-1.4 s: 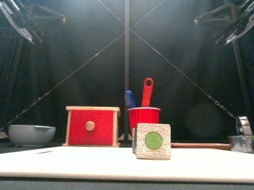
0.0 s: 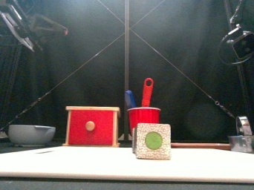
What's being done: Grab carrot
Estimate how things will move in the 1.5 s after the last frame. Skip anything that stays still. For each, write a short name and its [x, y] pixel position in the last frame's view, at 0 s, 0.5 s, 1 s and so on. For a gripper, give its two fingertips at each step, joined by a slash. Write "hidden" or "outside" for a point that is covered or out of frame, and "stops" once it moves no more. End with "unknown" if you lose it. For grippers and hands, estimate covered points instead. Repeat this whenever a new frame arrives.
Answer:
left gripper: [43, 51]/[67, 33] [41, 57]/[67, 41] [39, 60]/[66, 47] [40, 61]/[67, 48]

